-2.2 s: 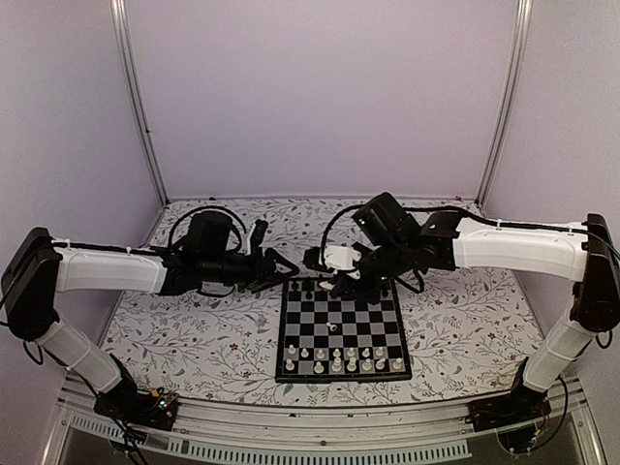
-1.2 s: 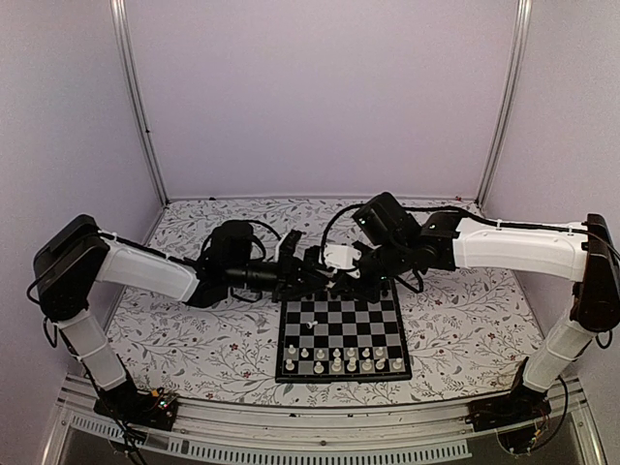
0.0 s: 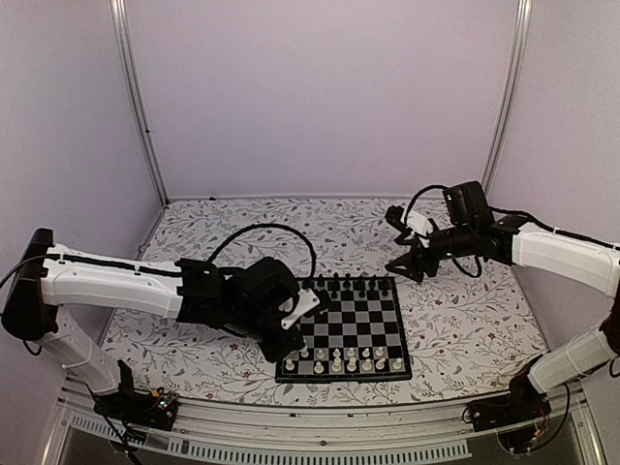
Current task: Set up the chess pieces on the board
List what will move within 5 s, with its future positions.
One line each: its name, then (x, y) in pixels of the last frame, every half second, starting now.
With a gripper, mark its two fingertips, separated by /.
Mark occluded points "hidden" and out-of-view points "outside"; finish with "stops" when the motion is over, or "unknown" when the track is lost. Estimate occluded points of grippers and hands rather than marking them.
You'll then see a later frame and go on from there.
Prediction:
robot's left gripper: (301, 345)/(302, 347) (301, 361)/(301, 362) (305, 363)/(306, 364) (306, 363)/(308, 367) (305, 346)/(311, 357) (302, 307)/(311, 321) (305, 299)/(312, 314) (318, 294)/(322, 306) (311, 299)/(317, 309) (307, 306)/(312, 318) (307, 314)/(310, 322)
robot's right gripper: (387, 268)/(396, 242) (386, 270)/(395, 245) (385, 271)/(395, 246) (385, 273)/(394, 247) (385, 273)/(394, 247) (385, 273)/(394, 247) (385, 273)/(394, 247) (386, 275)/(394, 249) (386, 278)/(394, 251) stops

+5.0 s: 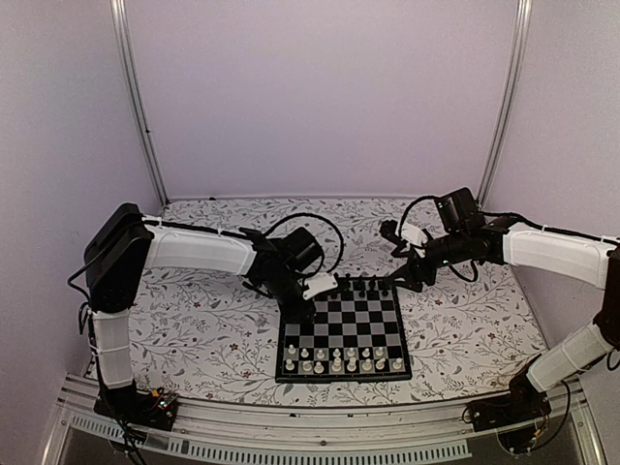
white chess pawn: hidden hidden hidden (353, 248) (353, 249) (351, 250) (353, 251) (364, 253) (398, 298) (396, 336) (394, 347)
robot's left gripper: (307, 314)/(310, 322) (306, 315)/(308, 319) (336, 270)/(339, 274) (348, 250)/(350, 254) (348, 252)/(351, 257) (349, 253)/(351, 257) (348, 252)/(353, 260) (329, 225)/(344, 251) (274, 188)/(311, 211) (265, 196)/(302, 219) (263, 196)/(300, 218)
robot's right gripper: (386, 281)/(393, 255) (386, 282)/(393, 256) (383, 232)/(397, 200) (364, 243)/(365, 238) (361, 247)/(360, 246) (354, 252)/(353, 252) (353, 252)/(353, 252) (366, 251)/(366, 250) (402, 297)/(402, 295) (398, 336)/(398, 334) (396, 348)/(395, 346)

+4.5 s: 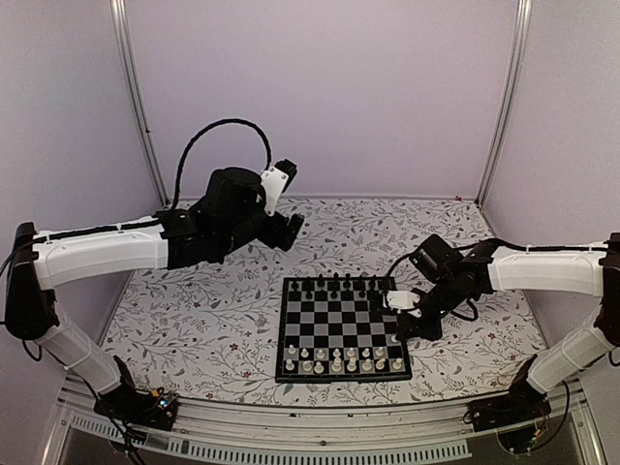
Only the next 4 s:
white chess pawn: (395, 338) (393, 347) stops
robot's left gripper: (265, 196)/(302, 219) (263, 196)/(300, 218) (263, 198)/(299, 221) (264, 199)/(300, 222) (260, 196)/(297, 219) (217, 170)/(257, 184) (162, 146)/(203, 147) (169, 150)/(208, 156) (171, 152)/(210, 158)
robot's right gripper: (398, 337)/(398, 335) (395, 348)/(395, 346) (395, 351)/(395, 349) (398, 353)/(398, 345) (415, 298)/(419, 283) (467, 209)/(494, 199) (494, 139)/(526, 138) stops

